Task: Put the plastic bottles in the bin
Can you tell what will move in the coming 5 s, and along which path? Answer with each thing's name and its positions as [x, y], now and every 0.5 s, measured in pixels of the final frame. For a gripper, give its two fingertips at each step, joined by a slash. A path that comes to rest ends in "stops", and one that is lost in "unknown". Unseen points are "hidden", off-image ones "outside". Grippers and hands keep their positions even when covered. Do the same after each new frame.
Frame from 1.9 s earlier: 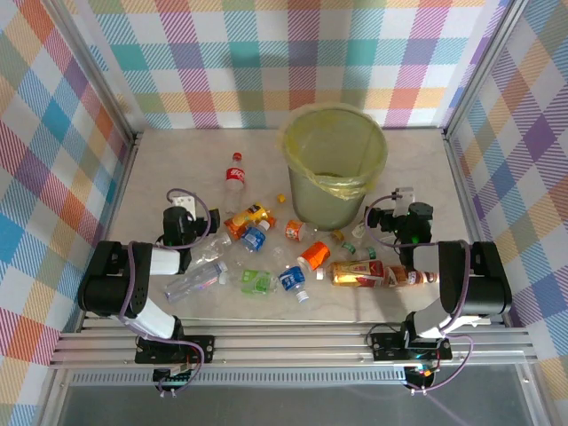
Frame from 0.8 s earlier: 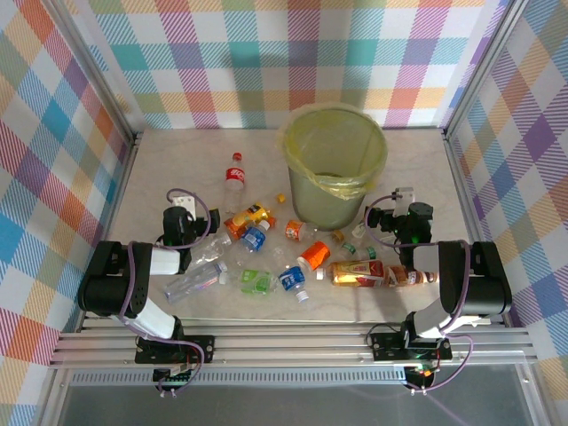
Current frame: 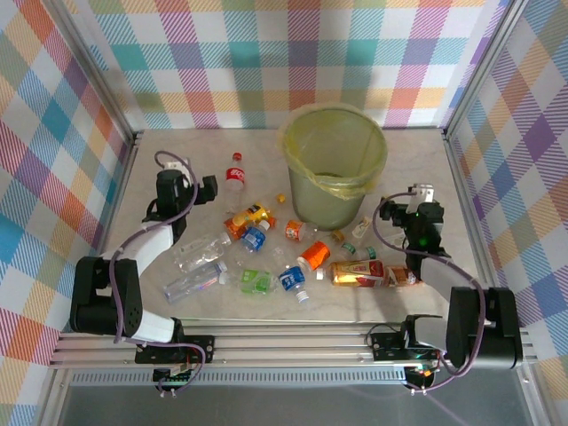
cola bottle with red cap: [234, 183] [234, 183] [234, 183] [229, 171] [232, 128] [281, 93] [336, 120] [339, 136] [341, 160] [336, 177] [332, 180]
robot's left gripper: [179, 182]/[210, 179] [210, 181]/[238, 178] [219, 184]/[243, 181] [223, 178]/[238, 176] [220, 124]/[236, 122] [281, 81]/[298, 85] [338, 120]/[352, 128] [342, 135]/[355, 143] [338, 142]/[355, 154] [332, 140]/[355, 156] [314, 122]/[342, 141]
robot's right gripper: [389, 197]/[421, 199] [410, 199]/[443, 209] [415, 201]/[447, 213] [416, 201]/[448, 214] [418, 201]/[450, 214] [418, 201]/[450, 214] [418, 201]/[450, 215] [419, 201]/[450, 214] [427, 203]/[456, 223] [425, 231]/[453, 255] [412, 249]/[437, 276]

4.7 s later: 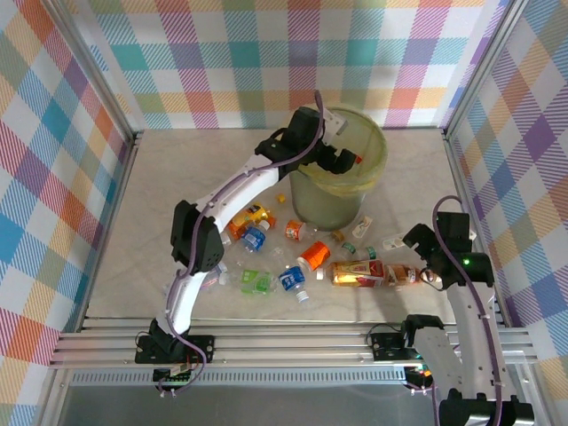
brown-labelled bottle: [410, 276] [411, 276] [411, 275] [413, 275] [419, 271] [429, 244] [412, 170] [372, 132] [331, 131] [321, 144] [321, 159]
robot's left gripper: [327, 139]/[351, 156] [304, 119]/[333, 139] [271, 138]/[303, 154] [268, 133]/[301, 149] [264, 135]/[298, 150] [235, 140]/[272, 145] [205, 158]/[239, 150] [178, 179]/[210, 163] [175, 186]/[207, 170] [174, 187]/[206, 170] [175, 192]/[210, 179]
robot's right gripper: [416, 238]/[444, 262] [411, 253]/[433, 282] [401, 264]/[418, 291] [402, 266]/[414, 292] [408, 266]/[417, 285] [427, 243]/[436, 258] [407, 174]/[424, 183] [349, 123]/[366, 124] [319, 137]/[334, 135] [317, 154]/[331, 150] [314, 165]/[331, 160]

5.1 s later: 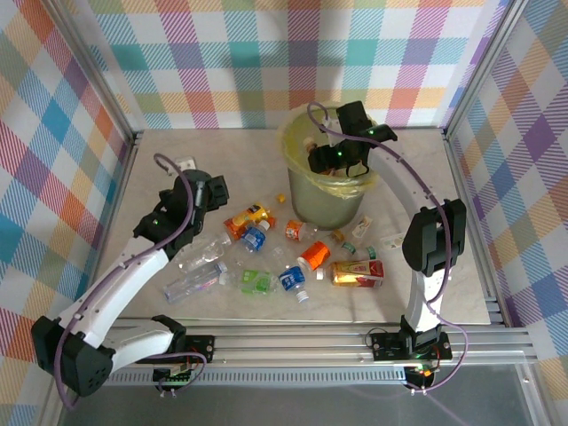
clear square bottle: [201, 252] [201, 252] [201, 252] [200, 251] [197, 247] [193, 242] [189, 233] [187, 229] [186, 224] [192, 196] [227, 166]
robot's left gripper: [178, 190]/[213, 181] [187, 202]/[222, 209] [188, 220]/[219, 236] [189, 237]/[217, 254] [192, 238]/[219, 255] [181, 230]/[208, 240] [172, 224]/[202, 227] [175, 230]/[205, 230] [179, 226]/[202, 224] [174, 203]/[198, 201] [223, 154]/[247, 160]
robot's right gripper: [314, 165]/[332, 160] [314, 162]/[337, 156] [326, 149]/[357, 142] [346, 143]/[382, 139] [347, 146]/[383, 143] [349, 144]/[385, 142] [349, 145]/[385, 143] [349, 147]/[386, 145] [349, 149]/[385, 148] [343, 149]/[377, 147] [323, 145]/[349, 141]

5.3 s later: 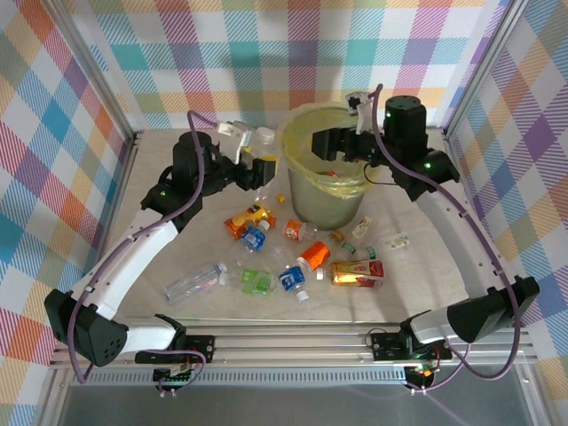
clear square bottle: [262, 162] [285, 162] [293, 162] [295, 159] [298, 142] [305, 118] [322, 140] [332, 155] [329, 159] [326, 164] [323, 165]
robot's left gripper: [254, 147]/[275, 160] [282, 146]/[301, 163] [287, 145]/[306, 162] [286, 145]/[307, 162] [272, 137]/[300, 160] [223, 145]/[260, 159] [197, 180]/[235, 180] [191, 211]/[227, 210] [188, 236]/[223, 234] [171, 266]/[199, 244] [172, 291]/[186, 260]
robot's right gripper: [309, 139]/[328, 135] [283, 133]/[298, 128] [284, 133]/[294, 130] [286, 131]/[294, 129] [291, 113]/[300, 111] [317, 72]/[328, 70] [337, 100]/[348, 101] [328, 125]/[338, 127] [324, 133]/[336, 135] [319, 138]/[343, 141] [318, 138]/[344, 141]

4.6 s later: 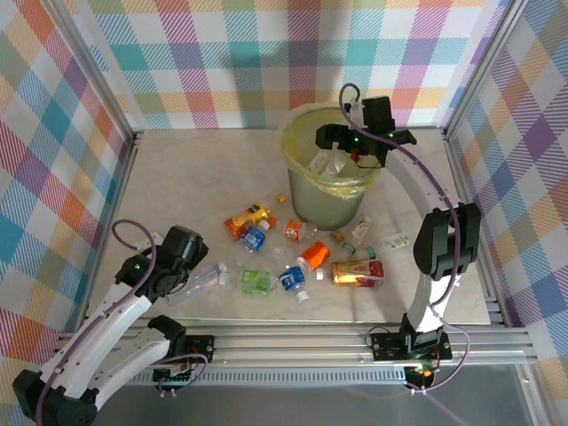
clear bottle with pink label: [194, 282] [194, 282] [194, 282] [194, 282] [193, 280] [187, 284] [179, 234] [174, 202] [182, 155] [261, 90] [335, 114]
robot's left gripper: [169, 273]/[194, 247] [173, 293]/[186, 262] [179, 299]/[188, 267] [183, 301]/[190, 268] [185, 291]/[191, 261] [184, 291]/[190, 271] [180, 254]/[186, 235] [175, 205]/[180, 192] [184, 153]/[191, 143] [262, 88]/[272, 84] [333, 111]/[344, 111]
robot's right gripper: [319, 138]/[344, 141] [318, 138]/[344, 141] [321, 114]/[349, 113] [324, 120]/[353, 119] [325, 124]/[354, 124] [325, 125]/[353, 126] [325, 125]/[353, 125] [326, 127]/[355, 128] [331, 128]/[360, 129] [345, 135]/[377, 138] [376, 156]/[412, 165]

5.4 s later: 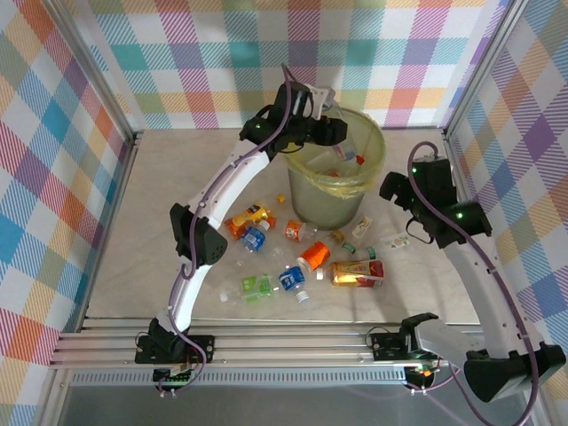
clear bottle with pink label: [339, 135] [329, 167] [325, 178] stops
green-labelled bottle: [251, 288] [251, 288] [251, 288] [251, 288] [251, 288] [251, 288] [251, 288] [251, 288] [249, 285] [248, 282] [286, 195]
robot's left gripper: [334, 129]/[347, 131] [329, 132]/[353, 137] [311, 113]/[341, 121] [237, 110]/[275, 112] [152, 172]/[183, 153] [132, 186]/[161, 161] [133, 189]/[161, 165] [132, 190]/[160, 165] [129, 191]/[157, 166] [128, 191]/[156, 166] [137, 188]/[165, 164]
robot's right gripper: [393, 183]/[428, 198] [385, 198]/[420, 210] [356, 205]/[390, 205] [307, 230]/[332, 214] [272, 277]/[287, 246] [260, 292]/[267, 259] [256, 299]/[259, 266] [257, 303]/[258, 273] [254, 303]/[254, 281] [250, 294]/[250, 277] [263, 222]/[273, 206]

